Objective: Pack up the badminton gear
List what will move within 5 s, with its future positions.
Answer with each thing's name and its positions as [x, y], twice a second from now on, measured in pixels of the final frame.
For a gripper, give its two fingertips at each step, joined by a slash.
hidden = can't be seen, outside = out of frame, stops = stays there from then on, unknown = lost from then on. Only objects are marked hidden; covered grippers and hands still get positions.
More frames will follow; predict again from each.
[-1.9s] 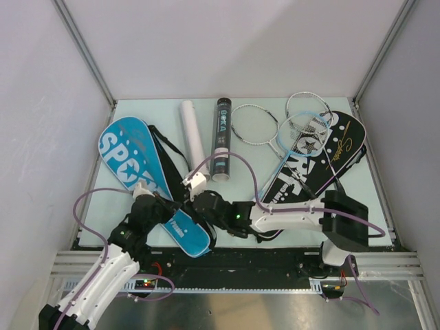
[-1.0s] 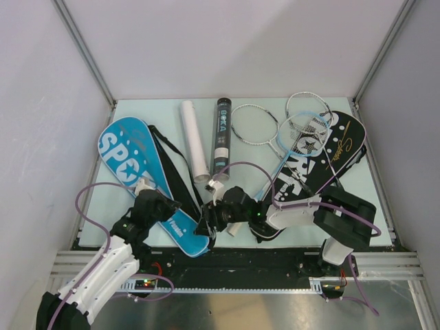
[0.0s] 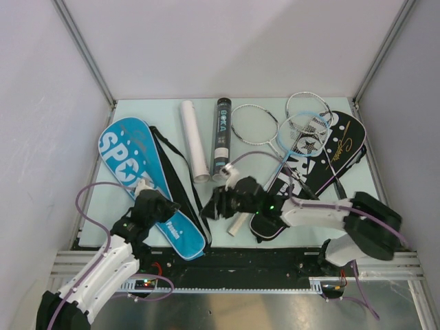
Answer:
blue badminton racket: [283, 165] [283, 165] [283, 165] [281, 164] [259, 170] [232, 177] [205, 185] [202, 204] [191, 205] [178, 194] [176, 192]
robot's right gripper: [200, 213]/[209, 210] [266, 153]/[278, 154] [273, 162]/[282, 168] [269, 172]/[274, 174] [269, 168]/[269, 168] [238, 172]/[238, 172] [211, 199]/[211, 199] [208, 215]/[208, 215] [196, 216]/[196, 216] [182, 207]/[182, 207] [187, 203]/[197, 196]

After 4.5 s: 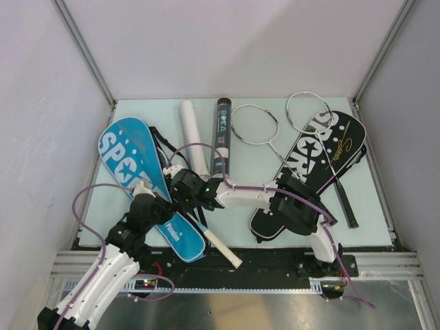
blue badminton racket: [177, 193] [175, 192] [173, 191] [169, 188] [162, 183] [156, 178] [153, 176] [153, 177] hidden hidden hidden
robot's left gripper: [177, 206]/[177, 206] [177, 206]/[177, 206] [177, 206]/[177, 206] [177, 206]/[177, 206] [178, 206]/[178, 206] [179, 205]/[179, 205] [178, 205]/[178, 205] [179, 206]/[179, 206] [179, 206]/[179, 206] [179, 206]/[179, 206] [173, 205]/[180, 198]
robot's right gripper: [181, 206]/[181, 206] [188, 203]/[198, 196] [213, 246]/[223, 235] [218, 242]/[219, 241] [205, 228]/[207, 226] [192, 217]/[195, 215] [186, 220]/[191, 217] [181, 214]/[195, 207] [185, 232]/[198, 222] [191, 232]/[193, 231] [189, 233]/[192, 232]

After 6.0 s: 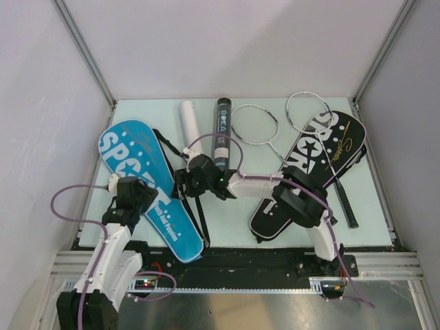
blue racket bag: [148, 183] [148, 183] [152, 183] [162, 183] [160, 183] [159, 179] [164, 187] [166, 198] stops
robot's left gripper: [147, 201]/[154, 190] [145, 210]/[150, 199] [140, 201]/[145, 190] [109, 155]/[116, 141] [102, 152]/[109, 136] [88, 144]/[95, 126] [79, 153]/[88, 133] [75, 167]/[82, 145] [71, 181]/[76, 160] [80, 182]/[81, 171] [82, 184]/[83, 167]
robot's right gripper: [172, 197]/[185, 193] [170, 198]/[180, 195] [176, 195]/[176, 195] [181, 188]/[181, 188] [181, 198]/[181, 198] [179, 192]/[179, 192] [191, 199]/[191, 199] [190, 212]/[190, 212] [191, 213]/[191, 213] [190, 217]/[190, 217] [189, 221]/[189, 221]

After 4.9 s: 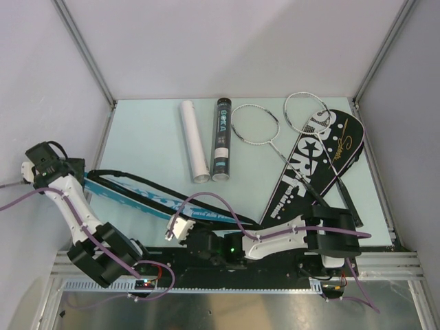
blue racket bag: [164, 201] [168, 193] [174, 191] [180, 190] [187, 189] [192, 190] [196, 192] [200, 194] [203, 195] stops
robot's left gripper: [82, 183]/[83, 167] [82, 173]/[82, 173] [90, 163]/[90, 163] [107, 179]/[108, 167] [98, 184]/[100, 169] [99, 178]/[100, 172] [104, 173]/[104, 173] [109, 173]/[109, 173] stops
robot's right gripper: [189, 220]/[189, 220] [191, 212]/[191, 212] [204, 188]/[204, 188] [218, 200]/[218, 200] [224, 203]/[224, 203] [230, 202]/[230, 202] [212, 204]/[219, 193] [162, 190]/[169, 181] [139, 184]/[147, 173] [134, 181]/[140, 172] [135, 182]/[138, 176]

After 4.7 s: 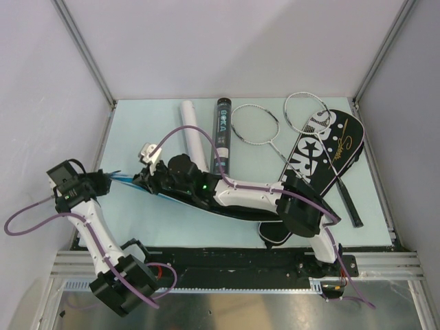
robot's right gripper: [135, 180]/[137, 177] [136, 181]/[139, 176] [145, 177]/[149, 173] [144, 176]/[149, 171] [141, 177]/[147, 172] [137, 180]/[145, 174] [132, 184]/[138, 176] [136, 190]/[137, 186] [137, 184]/[141, 177] [138, 183]/[144, 177] [153, 178]/[158, 170]

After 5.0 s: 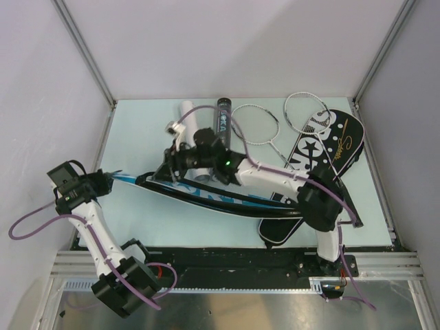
robot's right gripper: [152, 178]/[157, 171] [154, 166]/[157, 163] [155, 178]/[158, 175] [146, 196]/[149, 191] [146, 202]/[148, 198] [147, 206]/[148, 205] [152, 182]/[157, 177] [149, 182]/[155, 178] [139, 188]/[144, 183] [143, 184]/[143, 184] [154, 178]/[154, 178]

